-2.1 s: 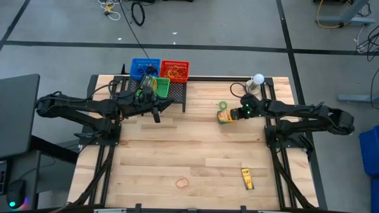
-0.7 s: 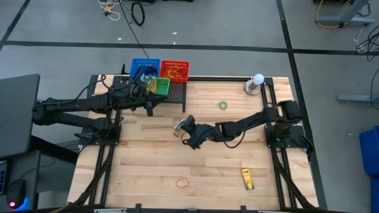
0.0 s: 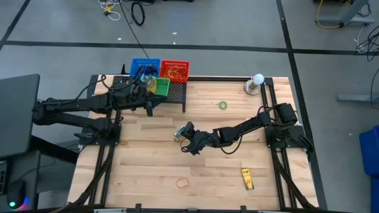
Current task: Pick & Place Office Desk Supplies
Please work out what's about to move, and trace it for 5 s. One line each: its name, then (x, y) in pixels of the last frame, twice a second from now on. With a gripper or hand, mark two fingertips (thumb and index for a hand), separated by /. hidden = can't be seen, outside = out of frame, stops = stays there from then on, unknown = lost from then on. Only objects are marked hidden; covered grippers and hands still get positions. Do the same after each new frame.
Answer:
yellow and green battery pack: (179, 133) (179, 133) (179, 133) (179, 133) (179, 133) (179, 133) (179, 134) (179, 134) (179, 135) (179, 135) (181, 123)
robot's left gripper: (167, 97)/(167, 97) (168, 95)/(169, 96) (174, 98)/(174, 98) (178, 118)/(179, 120) (180, 127)/(187, 132) (178, 128)/(185, 133) (177, 127)/(184, 132) (177, 129)/(185, 134) (175, 130)/(183, 135) (175, 133)/(180, 137) (180, 125)/(182, 127)
robot's right gripper: (182, 135)/(181, 133) (185, 131)/(184, 128) (212, 120)/(212, 119) (227, 117)/(227, 117) stops

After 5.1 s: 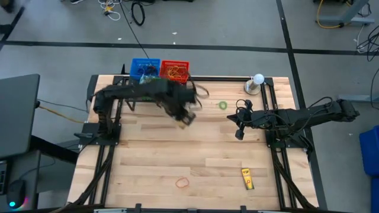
yellow and green battery pack: (182, 120) (172, 85) (163, 85) (156, 84) stops
robot's left gripper: (179, 118)/(182, 120) (168, 84)/(171, 85) (158, 78)/(161, 78) (150, 83)/(153, 84) (150, 82)/(154, 83) (151, 82)/(155, 83) (152, 83)/(156, 85) (151, 83)/(156, 84) (150, 81)/(158, 84) (164, 71)/(167, 74) (187, 111)/(187, 111)

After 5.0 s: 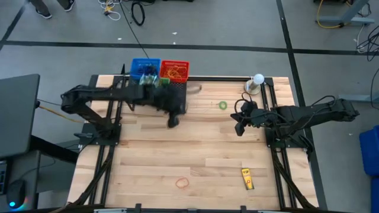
orange rubber band: (182, 183) (182, 183) (182, 183) (182, 183) (182, 183) hidden hidden hidden hidden hidden (173, 73)
robot's left gripper: (187, 111)/(187, 111) (174, 145)/(174, 145) (173, 170)/(173, 172) (173, 180)/(174, 185) (177, 180)/(179, 184) (176, 180)/(178, 183) (179, 181)/(179, 181) (187, 156)/(187, 156) (186, 87)/(186, 87) (171, 65)/(171, 65) (166, 61)/(170, 64)
robot's right gripper: (230, 116)/(230, 115) (229, 120)/(229, 120) (227, 127)/(227, 126) (226, 128)/(226, 128) (226, 128)/(226, 127) (226, 127)/(226, 127) (225, 127)/(225, 127) (225, 127)/(225, 127) (224, 126)/(224, 126) (224, 118)/(225, 117) (224, 112)/(225, 112)

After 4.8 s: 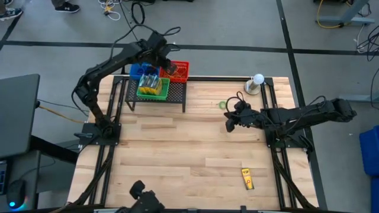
green tape roll: (223, 105) (223, 105) (223, 105) (223, 105) (222, 106) (204, 100) (197, 96) (196, 97) (189, 93) (172, 80) (152, 65)
human hand: outside outside outside (17, 201)/(24, 196) (14, 153)/(23, 149) (20, 145)/(15, 133) (21, 144)/(14, 132) (22, 141)/(16, 134) (24, 142)/(20, 138) (20, 144)/(20, 139) (14, 146)/(18, 140)
robot's left gripper: (169, 65)/(171, 66) (171, 64)/(173, 66) (187, 93)/(187, 93) (184, 103)/(184, 103) (182, 102)/(182, 102) (182, 97)/(182, 97) (182, 96)/(183, 98) (192, 95)/(194, 98) (193, 94)/(193, 95) (168, 67)/(169, 67) (145, 61)/(146, 61)
robot's right gripper: (224, 114)/(224, 114) (227, 108)/(228, 108) (229, 107)/(230, 107) (224, 105)/(228, 104) (225, 107)/(227, 106) (209, 99)/(210, 99) (199, 92)/(199, 92) (198, 95)/(198, 94) (197, 95)/(198, 95) (197, 94)/(201, 89) (198, 92)/(199, 92)

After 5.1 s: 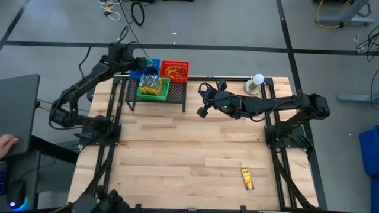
slim yellow packet: (248, 179) (248, 179) (248, 179) (248, 179) (248, 179) (248, 179) (248, 179) hidden hidden hidden (169, 73)
human hand: (13, 146)/(18, 140) (24, 142)/(20, 138) (25, 140)/(20, 135) (26, 139)/(20, 135) (26, 139)/(20, 135) (27, 138)/(20, 135) (19, 143)/(21, 138) (26, 145)/(23, 140) (21, 144)/(19, 138) (13, 143)/(14, 136) (5, 141)/(9, 134)
robot's left gripper: (146, 62)/(147, 62) (144, 63)/(148, 63) (144, 53)/(146, 54) (163, 87)/(163, 87) (167, 97)/(167, 97) (167, 97)/(167, 97) (167, 97)/(167, 98) (165, 96)/(165, 97) (160, 92)/(160, 93) (152, 90)/(152, 90) (149, 86)/(149, 86)
robot's right gripper: (198, 92)/(199, 91) (199, 93)/(199, 92) (205, 104)/(205, 104) (221, 130)/(221, 130) (237, 175)/(240, 173) (241, 178)/(252, 175) (241, 177)/(250, 175) (240, 177)/(246, 176) (222, 154)/(228, 151) (191, 96)/(195, 91) (168, 75)/(172, 70)

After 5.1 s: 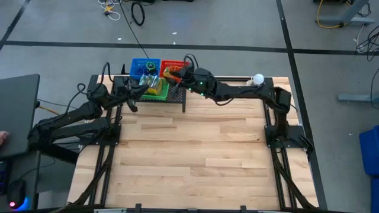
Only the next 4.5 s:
slim yellow packet: (169, 73) (164, 79) (161, 84) (161, 85) stops
human hand: (3, 141)/(8, 134) (4, 141)/(11, 134) (5, 141)/(12, 134) outside outside outside outside (14, 210)/(21, 201) (4, 188)/(14, 185) (2, 198)/(12, 191)
robot's left gripper: (149, 86)/(149, 86) (149, 86)/(149, 86) (149, 86)/(149, 86) (149, 86)/(149, 86) (150, 86)/(150, 87) (150, 86)/(150, 86) (149, 86)/(149, 86) (150, 85)/(150, 86) (148, 83)/(148, 83) (153, 94)/(153, 94)
robot's right gripper: (165, 76)/(169, 71) (161, 84)/(164, 78) (161, 86)/(164, 81) (161, 88)/(164, 82) (162, 89)/(166, 81) (166, 85)/(171, 77) (181, 95)/(182, 91) (203, 107)/(203, 107) (225, 108)/(226, 108) (237, 113)/(237, 113)

